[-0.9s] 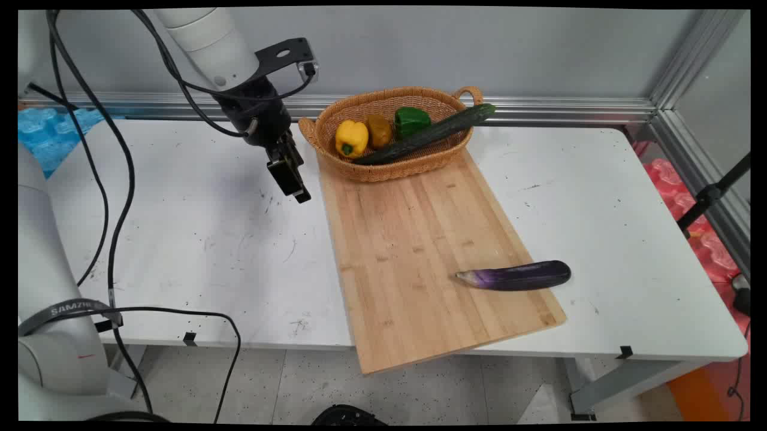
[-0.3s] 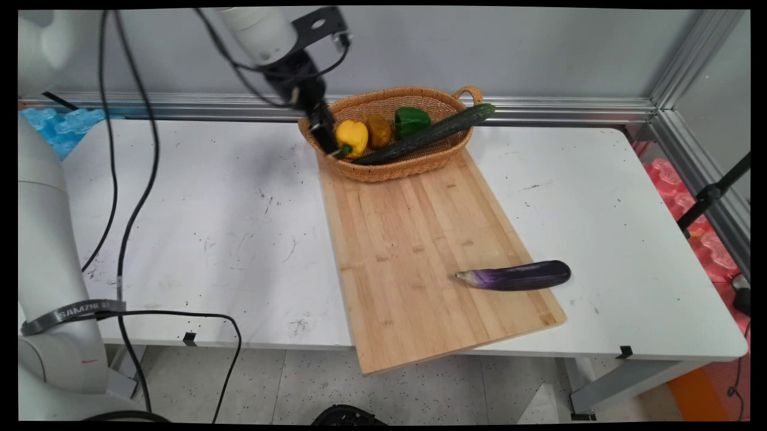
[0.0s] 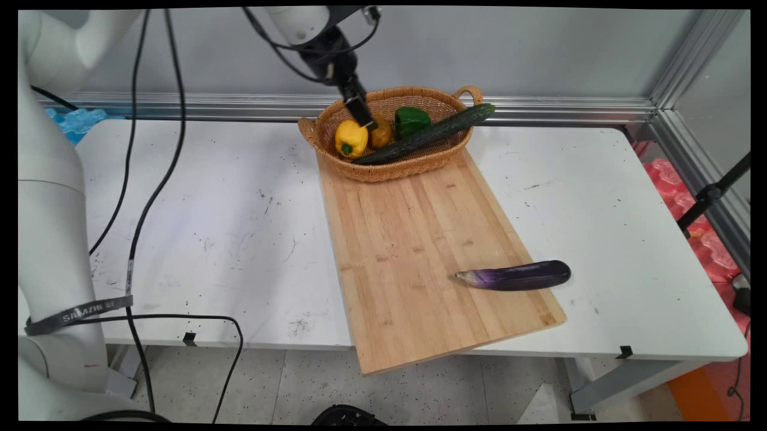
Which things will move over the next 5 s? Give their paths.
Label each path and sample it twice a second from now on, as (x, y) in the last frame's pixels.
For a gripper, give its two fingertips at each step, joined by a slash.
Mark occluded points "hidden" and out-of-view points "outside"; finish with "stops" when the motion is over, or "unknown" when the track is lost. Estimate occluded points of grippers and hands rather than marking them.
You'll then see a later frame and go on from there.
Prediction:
green cucumber: (427, 135) (427, 135) (427, 135) (427, 135) (427, 135) (427, 135) (431, 132) (441, 114) (468, 107) (481, 135) (477, 167)
robot gripper: (372, 127)/(361, 102) (406, 119)/(395, 95) (429, 123)/(417, 98) (438, 130)/(426, 104) (443, 135)/(431, 111) (446, 137)/(435, 118) (447, 133)/(440, 121) (458, 114)/(451, 102) (490, 107)/(483, 94) (509, 135)/(501, 121) (509, 168)/(501, 152)

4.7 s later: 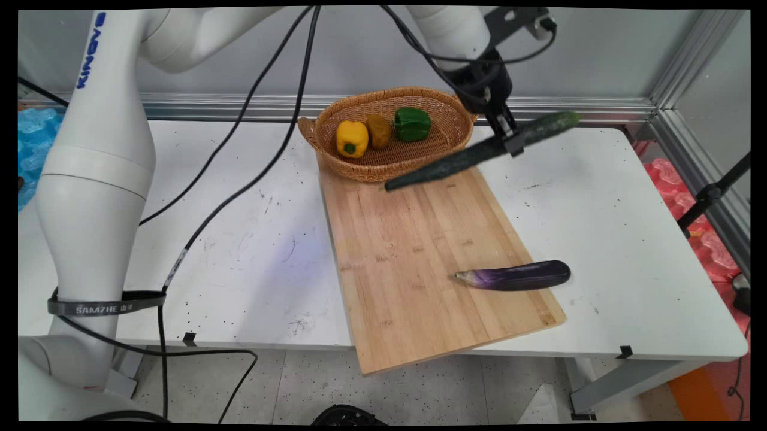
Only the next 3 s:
green cucumber: (485, 150) (470, 182) (454, 214) (439, 245) (429, 258) (422, 266) (418, 269)
robot gripper: (516, 151)/(508, 135) (503, 182)/(495, 167) (490, 214)/(482, 198) (476, 244)/(469, 228) (465, 258)/(458, 241) (458, 266)/(450, 249) (454, 269)/(447, 253)

